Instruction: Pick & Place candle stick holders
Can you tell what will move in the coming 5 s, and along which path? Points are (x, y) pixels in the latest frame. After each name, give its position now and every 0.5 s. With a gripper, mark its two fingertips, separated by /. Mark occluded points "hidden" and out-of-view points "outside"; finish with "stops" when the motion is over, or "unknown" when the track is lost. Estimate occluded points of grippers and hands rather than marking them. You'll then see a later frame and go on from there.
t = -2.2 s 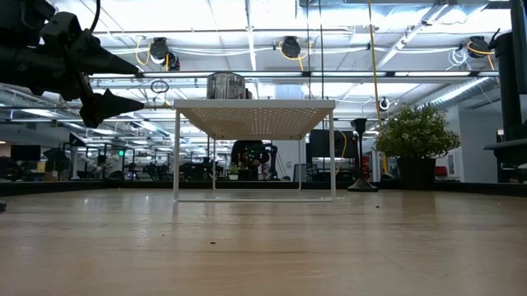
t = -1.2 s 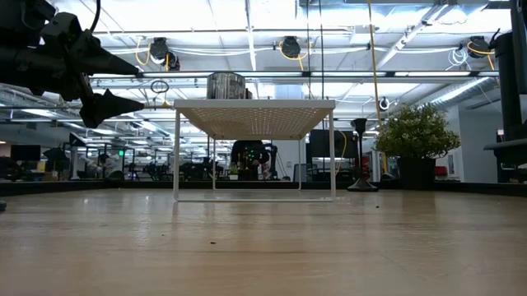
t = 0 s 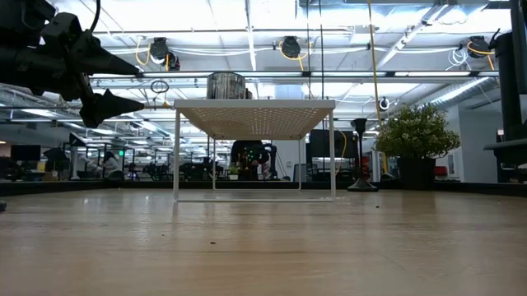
robot's right gripper: outside outside outside outside outside outside outside/(521, 154) outside/(516, 151) outside/(514, 151) outside/(505, 146) outside/(495, 146)

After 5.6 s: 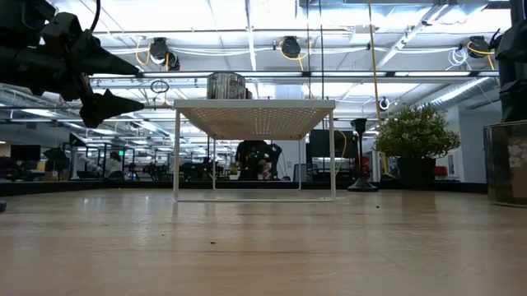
glass candle jar with tag: (520, 164) (524, 164) (470, 99) (416, 35) (316, 30) (285, 71) (273, 90) (273, 90) (269, 97) stops
robot's right gripper: (523, 148)/(491, 144) (525, 141)/(493, 142) (489, 86)/(466, 101) (403, 22)/(399, 34) (308, 10)/(313, 26) (276, 57)/(286, 67) (266, 78)/(278, 88) (265, 77)/(276, 88) (260, 73)/(272, 85) (256, 68)/(270, 80) (275, 28)/(288, 41)

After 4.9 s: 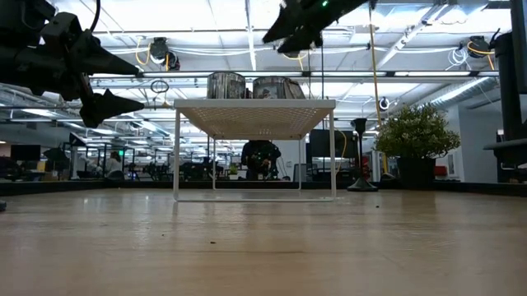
black candlestick holder: (361, 155) (361, 155) (361, 155) (361, 155) (361, 155) (361, 155) (360, 155) (359, 155) (357, 155) (372, 151) (385, 145)
robot's right gripper: (268, 38)/(282, 50) (334, 44)/(348, 47) (352, 77)/(369, 79) (355, 116)/(371, 116) (358, 119)/(371, 119) (359, 119)/(370, 120) (358, 131)/(368, 131) (363, 140)/(369, 142) (366, 141)/(366, 142) (365, 132)/(366, 132) (380, 115)/(380, 115)

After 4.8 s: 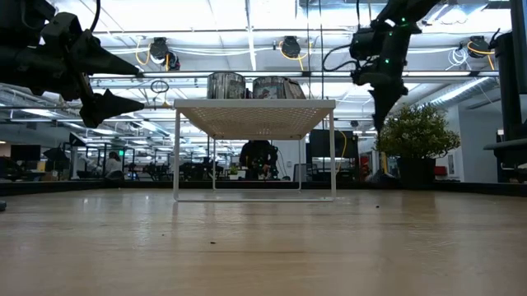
black candlestick holder: (380, 149) (392, 139) (403, 129) (401, 112) (341, 62) (269, 25) (231, 6) (222, 0) (215, 2) (205, 7) (196, 11)
robot's left gripper: (145, 106)/(139, 74) (147, 99)/(140, 66) (147, 40)/outside (147, 39)/outside (161, 19)/outside (204, 6)/outside (244, 3)/outside outside outside outside outside
robot's right gripper: (377, 121)/(377, 121) (390, 108)/(390, 108) (394, 88)/(394, 88) (401, 66)/(401, 66) (358, 6)/(358, 6) outside outside outside outside outside outside

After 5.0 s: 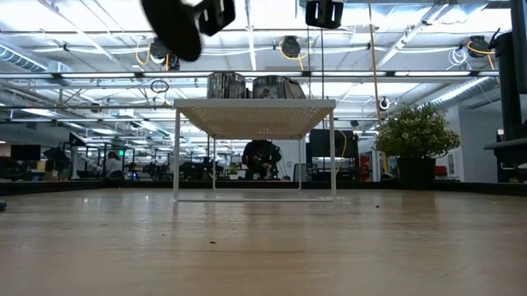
black candlestick holder: (196, 11) (206, 10) (233, 15) (267, 31) (269, 49) (266, 64) (265, 71) (264, 71) (260, 70) stops
robot's left gripper: outside outside outside (287, 5)/(287, 5) (276, 27)/(277, 27) (277, 46)/(277, 46) (275, 57)/(275, 57) (274, 59)/(275, 59) (266, 66)/(274, 63) (244, 52)/(257, 48) (220, 19)/(230, 8)
robot's right gripper: outside outside outside outside outside/(424, 9) outside/(421, 6) outside/(411, 15) outside/(410, 14) outside/(409, 13) outside/(406, 8) outside/(405, 8)

